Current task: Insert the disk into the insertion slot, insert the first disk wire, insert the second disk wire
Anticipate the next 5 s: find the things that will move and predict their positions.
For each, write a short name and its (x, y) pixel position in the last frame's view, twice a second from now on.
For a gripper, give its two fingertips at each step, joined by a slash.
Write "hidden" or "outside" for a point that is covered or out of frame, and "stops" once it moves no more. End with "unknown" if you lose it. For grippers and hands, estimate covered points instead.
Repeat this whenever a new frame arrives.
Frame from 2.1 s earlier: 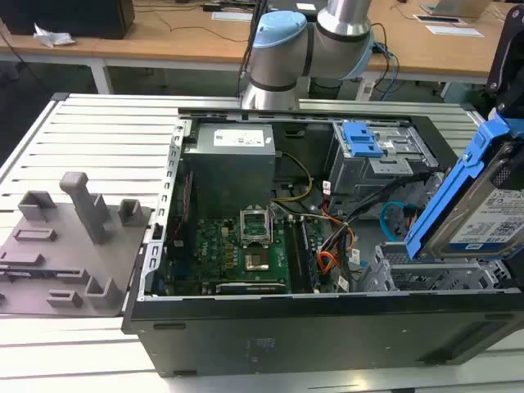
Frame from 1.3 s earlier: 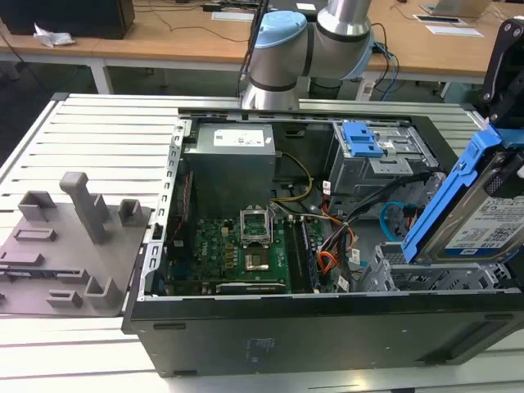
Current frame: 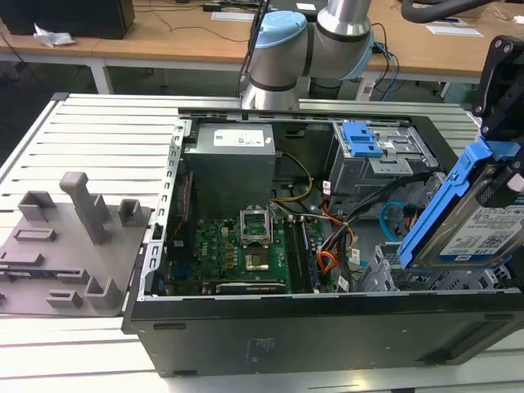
hard disk in blue caddy: (489, 213) (486, 217) (484, 220) (482, 221) (480, 223) (475, 217) (468, 204) (465, 207) (462, 211) (459, 215) (456, 219)
gripper: (469, 177)/(485, 200) (466, 182)/(482, 205) (464, 184)/(479, 207) (463, 186)/(478, 209) (461, 188)/(476, 211) (457, 186)/(471, 208) (448, 173)/(461, 194) (446, 174)/(459, 194) (442, 181)/(454, 201) (438, 186)/(450, 207) (435, 191)/(446, 211)

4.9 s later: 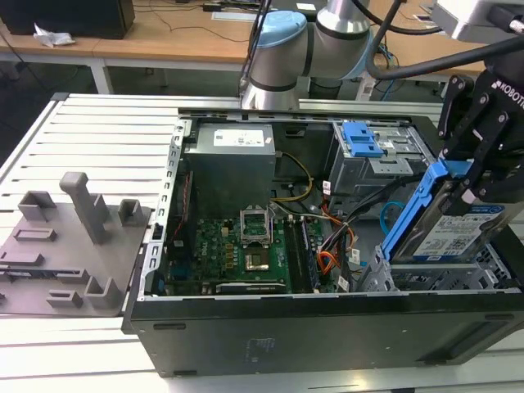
hard disk in blue caddy: (456, 219) (453, 222) (450, 226) (446, 232) (441, 238) (428, 254) (422, 264) (419, 268) (416, 272) (413, 277) (412, 278)
gripper: (436, 190)/(447, 210) (432, 195)/(444, 215) (429, 199)/(440, 219) (425, 206)/(435, 226) (423, 209)/(433, 229) (423, 209)/(433, 229) (422, 207)/(434, 232) (426, 217)/(429, 222) (427, 219)/(427, 220) (431, 219)/(431, 220) (435, 220)/(436, 221)

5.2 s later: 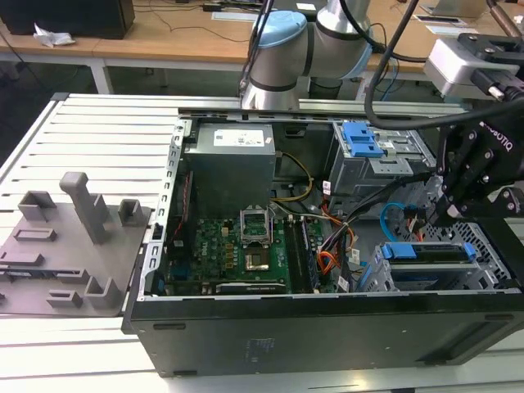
gripper: (434, 222)/(435, 222) (430, 229)/(430, 229) (430, 233)/(430, 233) (437, 233)/(437, 234) (437, 233)/(437, 234) (437, 233)/(437, 234) (434, 228)/(440, 239) (436, 225)/(444, 239) (439, 220)/(447, 235) (440, 214)/(448, 229) (434, 202)/(441, 215)

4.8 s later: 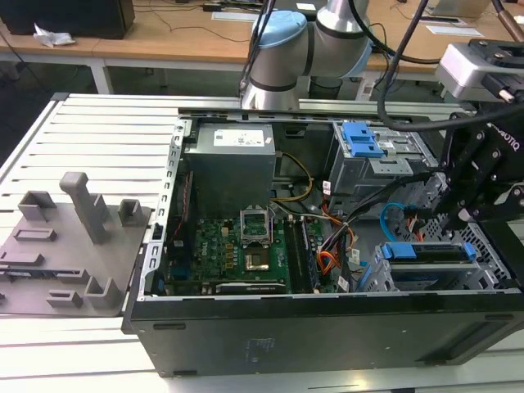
gripper: (437, 208)/(445, 222) (428, 191)/(435, 204) (423, 182)/(430, 195) (422, 182)/(429, 194) (421, 185)/(428, 197) (422, 191)/(429, 203) (421, 196)/(427, 207) (421, 199)/(426, 211) (420, 202)/(426, 214) (420, 204)/(425, 214) (422, 208)/(424, 211)

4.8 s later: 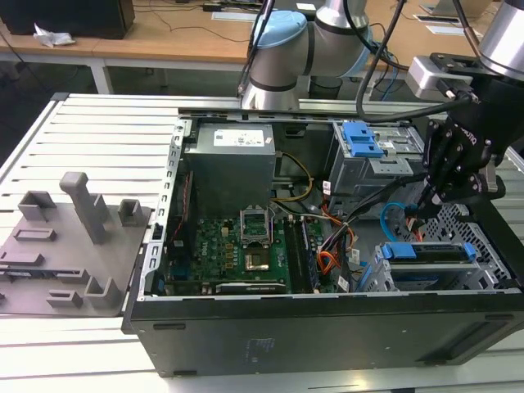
black power connector with coloured wires: (425, 214) (426, 214) (428, 216) (430, 219) (432, 221) (433, 224) (435, 226) (436, 229) (439, 233) (442, 236) (444, 239)
gripper: (422, 208)/(424, 211) (423, 208)/(424, 211) (426, 208)/(428, 211) (429, 212)/(430, 216) (430, 215)/(432, 219) (431, 217)/(433, 221) (432, 219)/(434, 223) (434, 223)/(436, 227) (436, 227)/(438, 231) (441, 229)/(443, 233) (443, 233)/(445, 237)

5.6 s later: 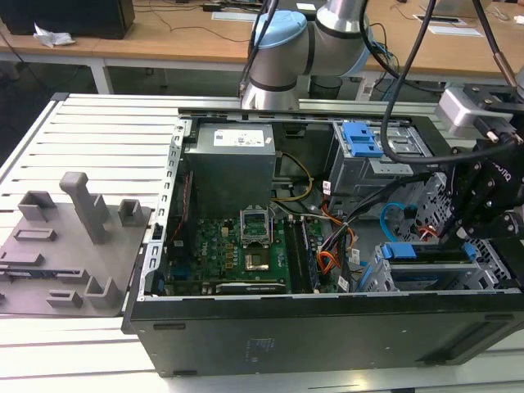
gripper: (444, 238)/(446, 242) (443, 237)/(445, 241) (442, 238)/(444, 242) (441, 240)/(443, 244) (441, 242)/(443, 246) (441, 242)/(443, 246) (440, 239)/(445, 248) (450, 227)/(455, 236) (453, 223)/(458, 232) (456, 227)/(456, 227) (456, 227)/(456, 227)

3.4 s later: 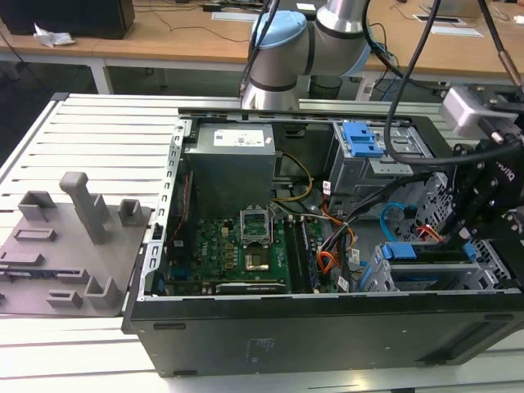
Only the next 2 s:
gripper: (447, 230)/(452, 240) (453, 223)/(458, 232) (454, 224)/(458, 231) (456, 227)/(456, 227) (454, 227)/(454, 227)

